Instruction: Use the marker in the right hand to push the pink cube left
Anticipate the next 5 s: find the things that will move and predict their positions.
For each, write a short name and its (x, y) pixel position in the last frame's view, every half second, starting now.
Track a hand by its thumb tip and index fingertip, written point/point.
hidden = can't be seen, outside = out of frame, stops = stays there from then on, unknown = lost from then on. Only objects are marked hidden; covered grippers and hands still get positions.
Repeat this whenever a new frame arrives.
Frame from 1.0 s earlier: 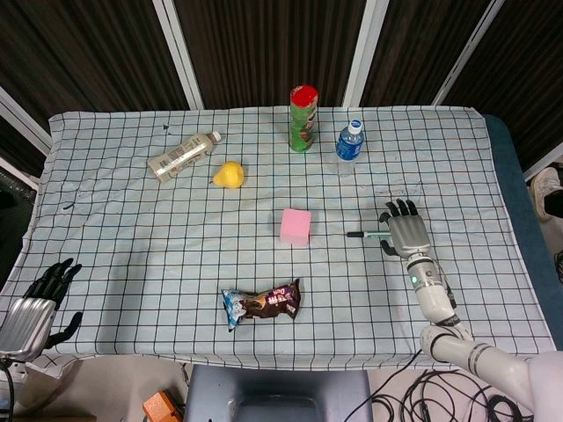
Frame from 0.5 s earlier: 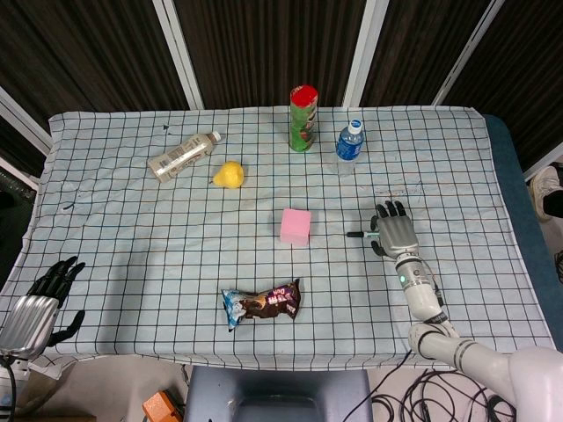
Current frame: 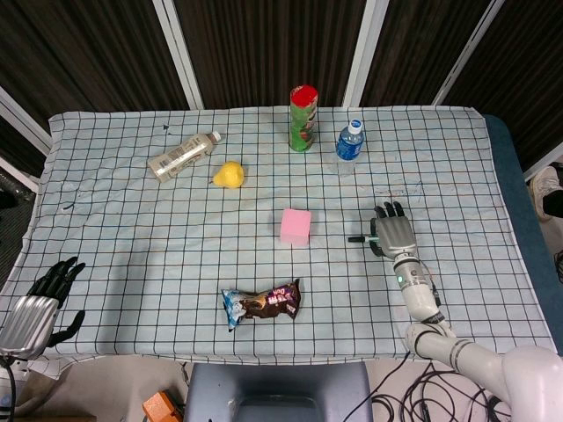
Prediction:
pink cube: (296, 226) (296, 226) (296, 226) (296, 226) (296, 226) (278, 228) (239, 232) (226, 239) stops
marker with black cap: (375, 238) (376, 238) (375, 239) (371, 237) (355, 229) (318, 230) (277, 229) (263, 234) (354, 220) (389, 235) (399, 240)
left robot hand: (83, 311)/(84, 264) (82, 311)/(84, 264) (80, 312)/(81, 264) (78, 312)/(79, 264) (78, 311)/(79, 263) (74, 310)/(74, 262) (68, 309)/(64, 260) (64, 310)/(62, 261) (70, 311)/(69, 263) (75, 310)/(74, 262) (77, 310)/(77, 262)
right robot hand: (371, 243)/(373, 232) (372, 243)/(374, 233) (372, 243)/(374, 233) (367, 241)/(369, 231) (352, 232)/(355, 222) (316, 235)/(315, 223) (275, 234)/(274, 222) (261, 238)/(258, 228) (353, 225)/(351, 214) (386, 240)/(384, 229) (399, 248)/(396, 226)

